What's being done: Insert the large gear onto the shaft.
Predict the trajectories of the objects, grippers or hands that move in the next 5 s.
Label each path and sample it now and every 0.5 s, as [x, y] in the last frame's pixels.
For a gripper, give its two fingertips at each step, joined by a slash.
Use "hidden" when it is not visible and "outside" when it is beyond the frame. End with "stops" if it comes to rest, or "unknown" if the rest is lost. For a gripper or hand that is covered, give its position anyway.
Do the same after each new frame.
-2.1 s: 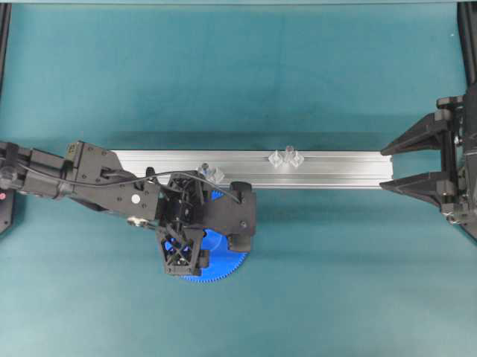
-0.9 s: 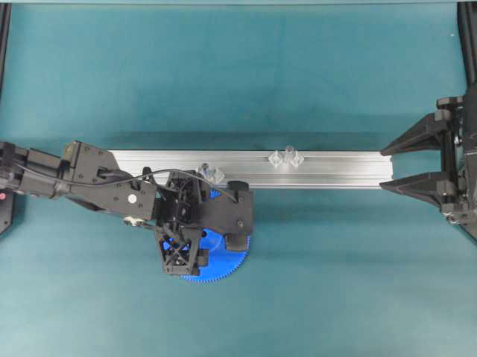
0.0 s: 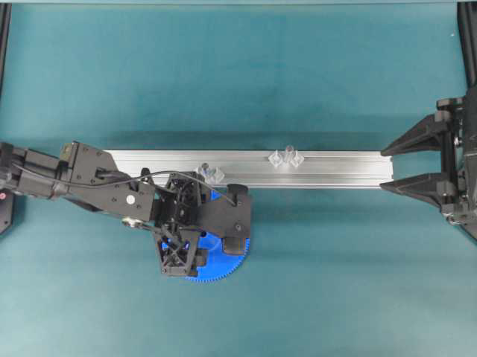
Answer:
large blue gear: [203, 236] [211, 236] [231, 231] [258, 195] [277, 171] [287, 157] [291, 152] stops
left gripper: [205, 217]/[201, 251] [213, 216]/[209, 251] [235, 210]/[226, 247] [264, 173]/[253, 211] [283, 148]/[272, 184] [293, 135]/[283, 171] [296, 131]/[287, 166] stops
right gripper: [380, 153]/[379, 186] [387, 152]/[386, 184] [389, 152]/[389, 184] [391, 151]/[391, 184] [393, 151]/[393, 184] [396, 150]/[396, 183] stops

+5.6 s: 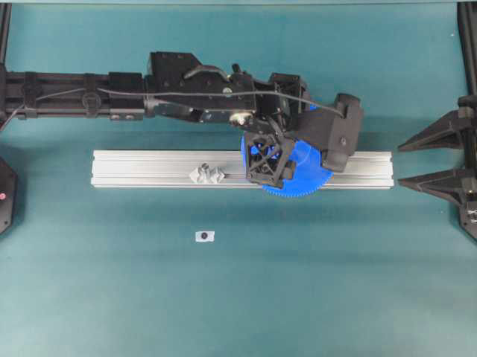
left gripper: [294, 129]/[286, 164] [293, 132]/[285, 167] [293, 135]/[285, 169] [293, 136]/[285, 170] [290, 129]/[283, 175] [278, 126]/[271, 174] [259, 115]/[255, 163] [238, 105]/[235, 155] [217, 110]/[216, 158] [198, 119]/[199, 165] [186, 122]/[187, 167]

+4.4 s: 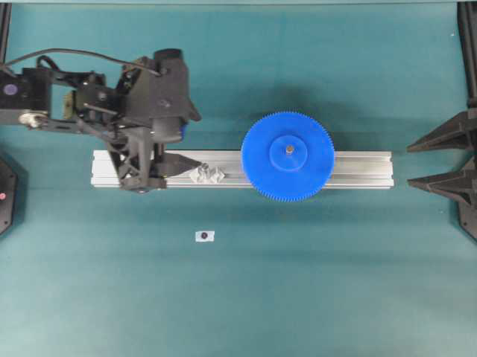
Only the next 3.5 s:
left gripper: [201, 118]/[203, 164] [187, 122]/[188, 167] [184, 121]/[185, 166] [185, 122]/[185, 168] [184, 124]/[185, 170] stops

